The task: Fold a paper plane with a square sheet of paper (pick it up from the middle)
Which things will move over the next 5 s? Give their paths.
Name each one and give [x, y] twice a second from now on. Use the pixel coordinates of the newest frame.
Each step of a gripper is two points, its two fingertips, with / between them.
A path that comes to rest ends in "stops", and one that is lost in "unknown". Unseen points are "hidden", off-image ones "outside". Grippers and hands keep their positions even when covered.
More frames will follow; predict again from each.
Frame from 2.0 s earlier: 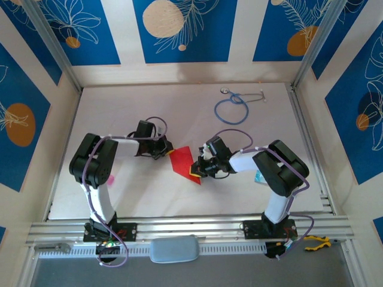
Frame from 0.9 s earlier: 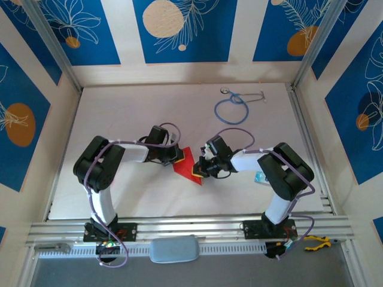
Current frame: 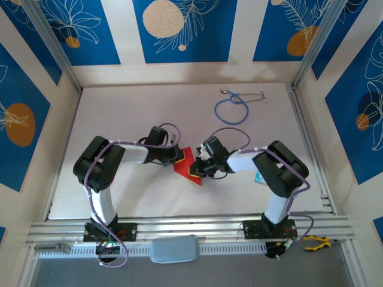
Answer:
robot's left gripper: [184, 158]/[184, 158] [184, 158]/[184, 158] [184, 158]/[184, 158] [183, 158]/[183, 158] [183, 158]/[183, 157] [177, 154]/[178, 154] [169, 145]/[169, 145] [187, 156]/[188, 155] [187, 162]/[187, 161] stops
robot's right gripper: [190, 173]/[190, 173] [197, 180]/[198, 180] [203, 185]/[203, 185] [199, 178]/[200, 178] [190, 169]/[191, 169] [192, 172]/[192, 172] [192, 172]/[192, 172] [193, 173]/[193, 173] [196, 174]/[200, 175] [202, 183]/[206, 185] [201, 182]/[205, 184]

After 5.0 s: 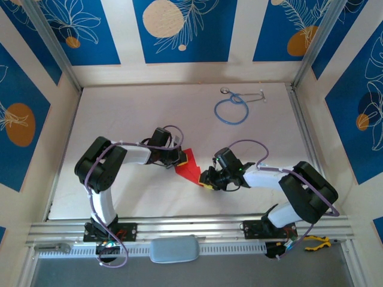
red folded paper: [187, 166] [187, 165] [187, 165] [187, 166] [187, 166] [186, 166] [190, 162] [199, 154] [210, 145] [211, 149] [202, 158]
robot's left gripper: [187, 161]/[187, 161] [186, 161]/[187, 160] [186, 160]/[187, 160] [186, 160]/[186, 160] [186, 160]/[186, 160] [186, 160]/[186, 160] [186, 159]/[187, 158] [184, 148]/[187, 145] [172, 143]/[177, 141] [159, 143]/[165, 140] [154, 145]/[160, 142]
robot's right gripper: [201, 182]/[205, 184] [200, 179]/[204, 182] [200, 176]/[204, 178] [198, 176]/[202, 178] [197, 175]/[200, 177] [197, 176]/[199, 177] [198, 176]/[198, 176] [202, 170]/[202, 170] [218, 156]/[218, 156] [215, 162]/[216, 162] [196, 175]/[203, 169]

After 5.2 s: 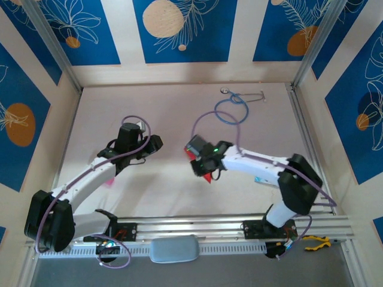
red folded paper: [199, 161] [199, 162] [198, 163] [198, 164] [198, 167] stops
robot's left gripper: [154, 145]/[160, 142] [165, 149]/[168, 147] [174, 153]/[175, 152] [191, 157]/[192, 156] [192, 160]/[193, 160] [193, 164]/[193, 164] [193, 165]/[193, 165] [193, 165]/[193, 165] [195, 161]/[195, 161] stops
robot's right gripper: [199, 169]/[204, 166] [202, 166]/[202, 166] [200, 171]/[201, 171] [195, 174]/[195, 174] [196, 168]/[199, 170] [211, 163]/[217, 168] [209, 163]/[214, 168] [207, 164]/[210, 167] [206, 163]/[208, 165] [207, 164]/[207, 164] [208, 166]/[208, 166]

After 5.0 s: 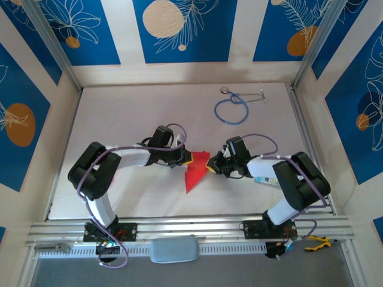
red folded paper: [196, 169] [196, 168] [195, 168] [195, 167] [196, 167] [200, 163] [203, 165] stops
robot's left gripper: [193, 161]/[193, 161] [192, 166]/[192, 165] [192, 166]/[192, 166] [193, 165]/[193, 165] [193, 165]/[193, 165] [191, 157]/[193, 157] [194, 176]/[201, 180] [194, 174]/[201, 180] [192, 174]/[197, 179] stops
robot's right gripper: [208, 166]/[208, 166] [206, 164]/[208, 165] [204, 163]/[207, 166] [204, 160]/[206, 162] [204, 161]/[205, 162] [208, 157]/[208, 157] [211, 160]/[211, 160] stops

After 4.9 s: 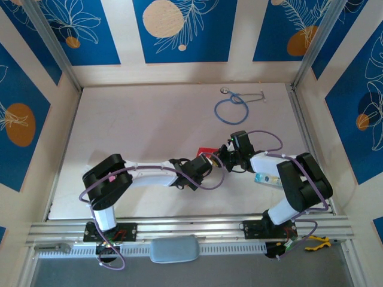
red folded paper: [203, 164] [205, 165] [207, 165] stops
robot's left gripper: [193, 175]/[196, 178] [194, 175]/[195, 177] [197, 178]/[197, 179] [202, 179]/[203, 179] stops
robot's right gripper: [211, 159]/[211, 159] [211, 160]/[212, 160] [220, 156]/[225, 161] [223, 162]/[228, 167] [220, 165]/[225, 170] [218, 168]/[222, 172] [218, 169]/[221, 172] [220, 161]/[226, 167] [218, 160]/[222, 164] [220, 163]/[220, 163] [219, 164]/[219, 164]

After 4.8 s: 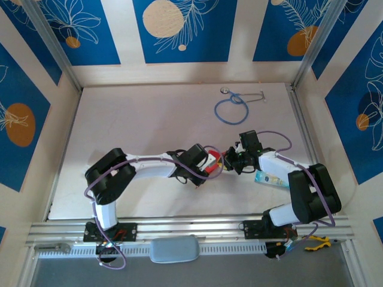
robot's right gripper: [219, 163]/[219, 163] [218, 163]/[221, 166] [225, 161]/[229, 165] [219, 165]/[220, 166] [216, 167]/[216, 167] [210, 163]/[211, 163] stops

